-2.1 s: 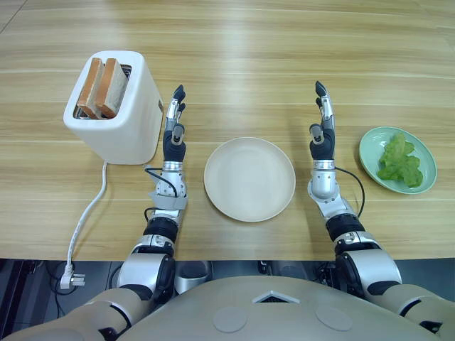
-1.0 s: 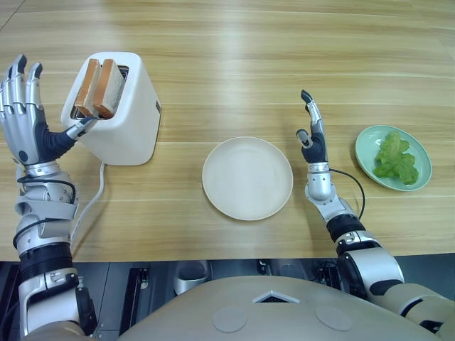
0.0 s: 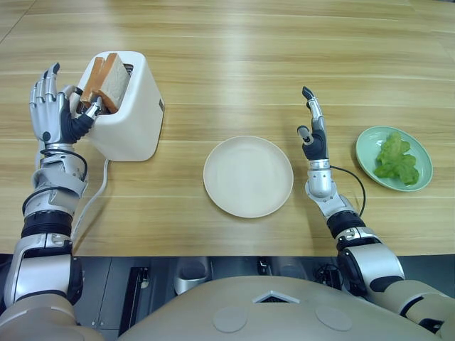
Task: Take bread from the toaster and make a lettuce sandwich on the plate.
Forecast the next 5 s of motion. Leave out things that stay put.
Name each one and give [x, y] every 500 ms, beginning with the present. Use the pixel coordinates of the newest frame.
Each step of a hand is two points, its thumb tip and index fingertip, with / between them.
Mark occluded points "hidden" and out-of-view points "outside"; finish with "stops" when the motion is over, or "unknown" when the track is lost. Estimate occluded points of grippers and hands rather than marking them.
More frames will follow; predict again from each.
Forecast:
white bread slice: [97, 87] [93, 86] [93, 86] [95, 87] [96, 87] [95, 87] [97, 85] [97, 82] [96, 83] [95, 83] [92, 75]
left robot hand: [99, 99]/[80, 92] [81, 89]/[70, 83] [73, 83]/[61, 74] [80, 85]/[59, 68] [90, 105]/[36, 65] [96, 104]/[43, 66] [106, 103]/[63, 75] [106, 92]/[80, 81] [100, 95]/[81, 88] [96, 94]/[79, 88] [88, 80]/[72, 76]
right robot hand: [301, 129]/[304, 87] [305, 129]/[308, 88] [305, 129]/[308, 87] [303, 129]/[306, 87] [306, 133]/[309, 93] [307, 134]/[309, 93] [308, 133]/[311, 93] [310, 132]/[312, 92] [312, 132]/[315, 92] [315, 132]/[317, 91] [317, 131]/[320, 91]

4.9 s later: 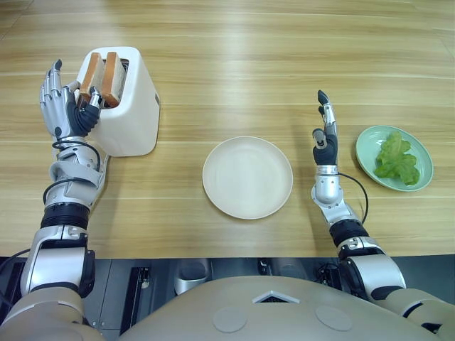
white bread slice: [95, 81] [79, 49] [123, 74] [226, 146] [251, 171] [253, 179] stops
green lettuce leaf: [396, 159] [396, 159] [396, 159] [396, 159] [398, 158] [400, 158] [405, 153] [326, 126] [250, 164] [241, 172] [249, 174]
left robot hand: [94, 89]/[79, 85] [64, 43]/[45, 44] [91, 57]/[74, 52] [207, 125]/[196, 119] [230, 157]/[220, 134] [223, 167]/[210, 121] [206, 156]/[187, 106] [194, 151]/[169, 101] [166, 135]/[126, 84] [152, 122]/[110, 76] [143, 111]/[101, 71]
right robot hand: [317, 131]/[320, 91] [317, 130]/[320, 90] [317, 125]/[320, 85] [365, 120]/[387, 82] [383, 142]/[412, 118] [384, 163]/[416, 151] [400, 173]/[408, 163] [336, 140]/[338, 127] [269, 173]/[265, 158] [261, 186]/[258, 161] [267, 193]/[267, 157]

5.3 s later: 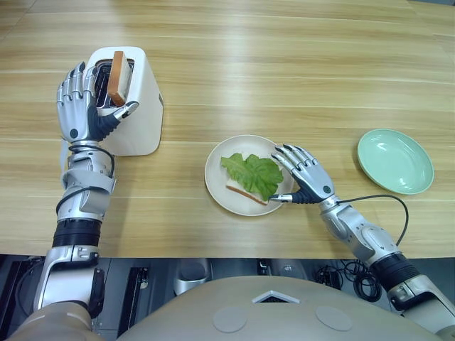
white bread slice: [119, 80] [116, 80] [116, 77] [167, 90] [214, 115] [249, 153] [257, 166] [253, 171] stops
left robot hand: [137, 104]/[95, 68] [117, 93]/[95, 79] [117, 87]/[99, 76] [152, 80]/[136, 68] [194, 92]/[182, 81] [238, 129]/[232, 122] [249, 143]/[243, 136] [243, 146]/[234, 134] [218, 125]/[200, 85] [221, 193]/[221, 170] [228, 243]/[235, 230]
right robot hand: [271, 198]/[272, 155] [272, 195]/[275, 150] [270, 195]/[274, 148] [280, 180]/[294, 130] [283, 182]/[294, 125] [274, 205]/[268, 143] [262, 217]/[249, 165] [258, 221]/[245, 178] [255, 220]/[242, 178] [284, 207]/[280, 191] [278, 236]/[273, 227]

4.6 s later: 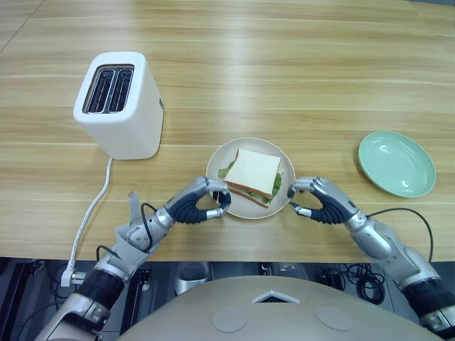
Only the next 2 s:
white bread slice: [253, 179] [253, 179] [245, 138] [243, 126] [242, 116]
white bread slice: [252, 173] [252, 173] [244, 129] [243, 117] [243, 107]
green lettuce leaf: [251, 178] [251, 178] [245, 136] [244, 123] [243, 114]
round beige plate: [250, 178] [250, 178] [242, 133] [241, 121] [240, 111]
left robot hand: [223, 211]/[227, 194] [229, 251]/[237, 239] [236, 180]/[240, 169] [240, 153]/[237, 126] [242, 131]/[235, 92]
right robot hand: [291, 204]/[289, 194] [275, 244]/[269, 235] [253, 178]/[250, 168] [253, 158]/[257, 140] [253, 141]/[262, 117]

